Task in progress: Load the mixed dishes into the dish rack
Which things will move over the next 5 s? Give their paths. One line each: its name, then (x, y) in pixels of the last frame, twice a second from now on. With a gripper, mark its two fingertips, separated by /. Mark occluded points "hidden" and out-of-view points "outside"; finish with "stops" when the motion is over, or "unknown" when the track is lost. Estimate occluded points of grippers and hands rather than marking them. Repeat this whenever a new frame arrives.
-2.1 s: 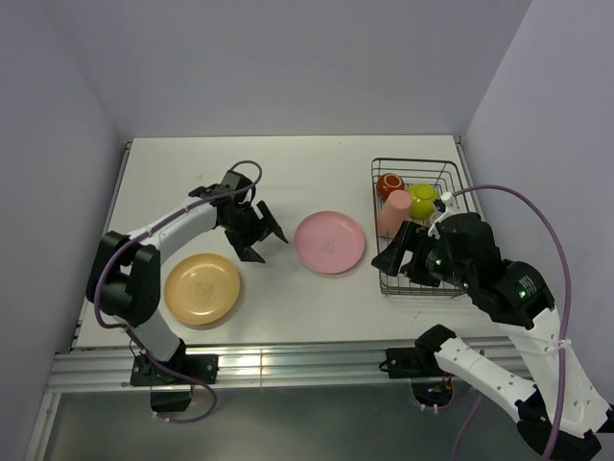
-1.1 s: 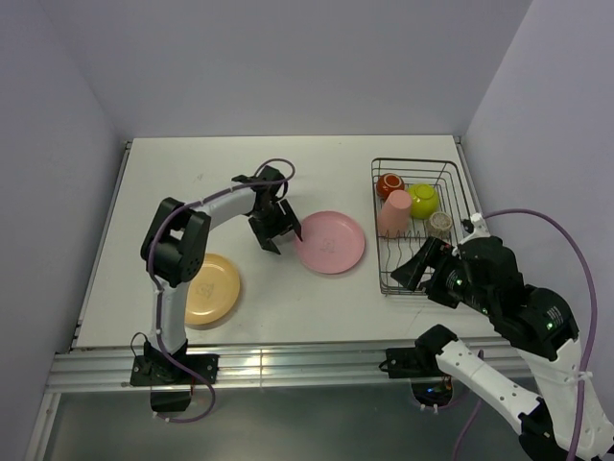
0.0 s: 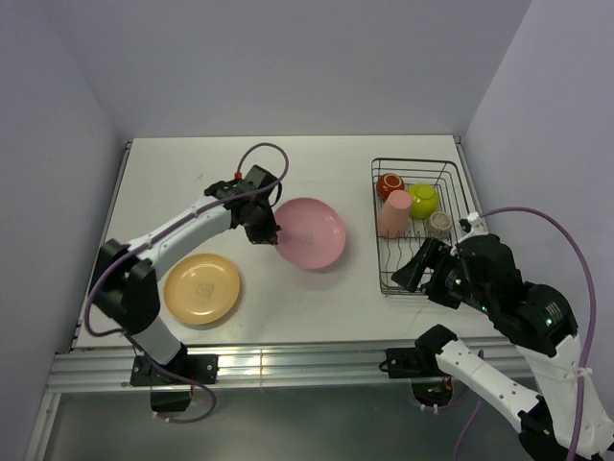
pink plate: (309, 232) (302, 246) (312, 260) (327, 258) (331, 261) (335, 261) (346, 253) (368, 240) (386, 239) (401, 244) (411, 246)
robot's left gripper: (276, 242)/(276, 242) (266, 252)/(266, 252) (275, 263)/(275, 263) (291, 266)/(291, 266) (290, 270)/(290, 270) (294, 267)/(294, 267) (282, 252)/(303, 242) (213, 192)/(236, 175) (233, 210)/(253, 196) (237, 213)/(257, 199) (237, 217)/(258, 203)
robot's right gripper: (393, 274)/(420, 285) (368, 241)/(398, 243) (305, 271)/(333, 252) (307, 301)/(326, 274) (310, 299)/(319, 282) (311, 289)/(313, 286) (316, 275)/(319, 272) (338, 257)/(341, 254) (385, 221)/(389, 220) (413, 236)/(416, 238) (404, 233)/(407, 235)

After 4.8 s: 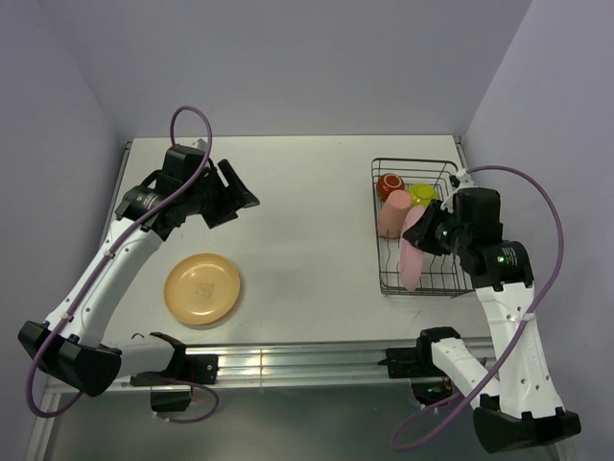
pink plate: (412, 248) (425, 239) (435, 233) (429, 231) (425, 231) (425, 230) (430, 229) (436, 233) (439, 219) (442, 205) (439, 204)
black wire dish rack: (423, 227) (423, 227) (423, 227) (423, 227) (423, 226) (423, 222) (424, 218) (423, 216) (426, 214) stops
red mug: (390, 186) (390, 186) (390, 186) (390, 186) (390, 186) (390, 183) (390, 179) (390, 178) (392, 176) stops
pink cup: (394, 213) (394, 213) (394, 213) (394, 213) (394, 212) (395, 209) (395, 205) (394, 203) (398, 200) stops
lime green bowl: (422, 200) (422, 200) (422, 200) (422, 200) (422, 199) (422, 195) (422, 192) (421, 191) (425, 189) stops
robot's left gripper: (237, 214)/(257, 201) (240, 226)/(260, 214) (236, 236)/(256, 226) (235, 241)/(256, 235) (234, 242)/(256, 236) (235, 243)/(257, 238) (236, 243)/(258, 237) (238, 243)/(259, 238) (238, 254)/(259, 249) (236, 266)/(256, 261) (236, 266)/(256, 261)
robot's right gripper: (406, 234)/(409, 235) (417, 228)/(421, 228) (425, 222)/(428, 223) (419, 219)/(422, 220) (418, 222)/(421, 223) (420, 219)/(423, 220) (422, 221)/(434, 225) (424, 222)/(441, 227) (428, 217)/(433, 218) (437, 202)/(441, 203) (432, 199)/(436, 200)

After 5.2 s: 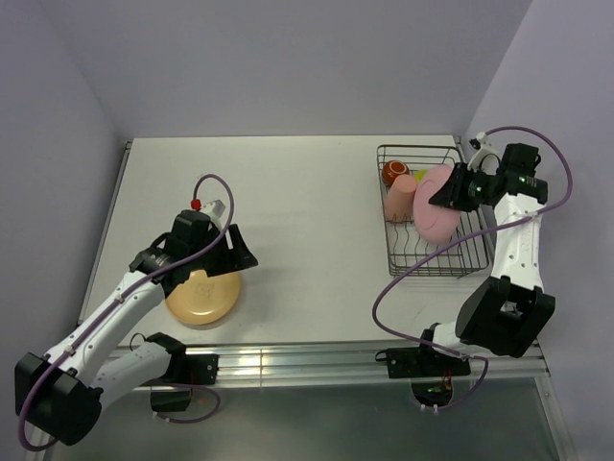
pink plate: (437, 204) (441, 216) (440, 221) (433, 222) (433, 221) (432, 221) (432, 221) hidden hidden (432, 221) (432, 221)
robot's left gripper: (236, 266)/(256, 261) (236, 266)/(256, 261) (237, 266)/(256, 261) (237, 267)/(257, 261) (237, 267)/(256, 260) (233, 269)/(253, 262) (228, 268)/(248, 259) (205, 271)/(228, 259) (209, 264)/(230, 255) (220, 260)/(235, 255) (222, 270)/(222, 270)
robot's right gripper: (431, 201)/(435, 202) (437, 212)/(440, 213) (436, 215)/(439, 217) (421, 208)/(433, 212) (418, 207)/(436, 213) (418, 210)/(438, 217) (432, 200)/(457, 209) (360, 186)/(392, 181) (340, 254)/(368, 247) (362, 265)/(390, 256) (360, 261)/(390, 253)

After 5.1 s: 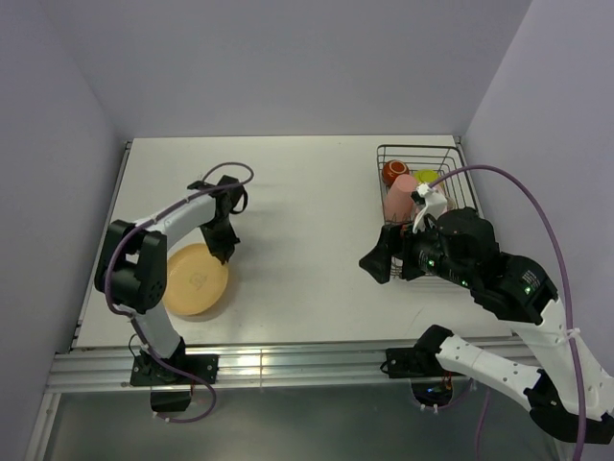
yellow plate: (193, 279) (260, 169) (295, 117) (280, 76) (263, 61) (265, 58) (271, 61) (332, 120) (404, 205) (405, 222) (400, 223)
robot's left gripper: (225, 261)/(225, 261) (269, 140)/(269, 140) (265, 103)/(265, 103) (236, 82)/(236, 82) (215, 63)/(215, 63) (218, 66)/(218, 66) (256, 100)/(216, 94) (271, 194)/(267, 166) (243, 227)/(262, 205) (243, 233)/(262, 211) (242, 236)/(261, 214)
robot's right gripper: (360, 260)/(390, 251) (350, 253)/(383, 246) (346, 194)/(360, 202) (359, 144)/(341, 156) (361, 108)/(335, 123) (338, 64)/(313, 80) (314, 53)/(312, 55) (375, 86)/(375, 88) (403, 205)/(406, 206) (399, 228)/(403, 228) (390, 222)/(393, 222)

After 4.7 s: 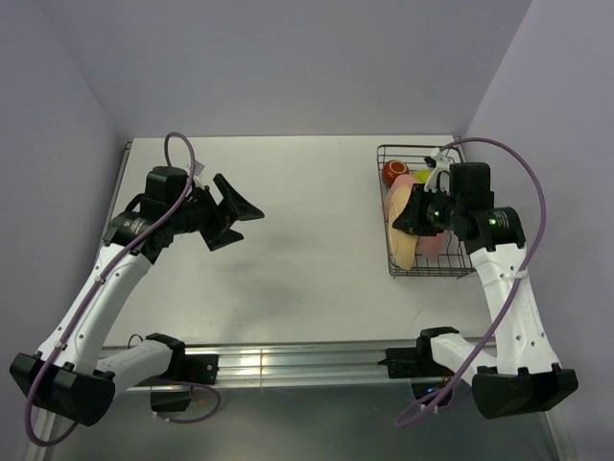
yellow plate: (404, 227) (398, 218) (397, 216) (397, 219) (395, 218) (393, 217) (402, 219) (408, 225) (406, 225) (403, 223) (400, 217)
robot's right gripper: (395, 224)/(398, 224) (389, 218)/(392, 218) (389, 213)/(392, 213) (391, 225)/(394, 225) (389, 221)/(392, 221) (388, 212)/(391, 213) (392, 209)/(398, 211) (395, 223)/(421, 230) (391, 224)/(420, 231) (402, 229)/(412, 232) (397, 219)/(405, 221)

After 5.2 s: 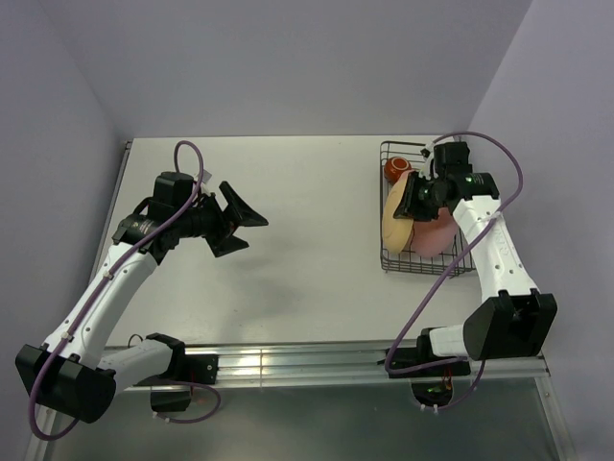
robot's left gripper: (248, 243)/(266, 221) (248, 244)/(267, 222) (249, 244)/(267, 222) (249, 244)/(267, 223) (249, 244)/(268, 223) (250, 241)/(269, 220) (250, 240)/(269, 219) (250, 240)/(269, 219) (249, 243)/(267, 222) (252, 248)/(272, 226) (261, 253)/(279, 230)
robot's right gripper: (396, 216)/(403, 217) (394, 211)/(399, 213) (399, 214)/(403, 215) (397, 215)/(401, 216) (396, 219)/(400, 220) (394, 214)/(398, 215) (392, 217)/(402, 219) (387, 222)/(411, 227) (402, 207)/(433, 214) (408, 202)/(441, 212) (399, 239)/(427, 251)

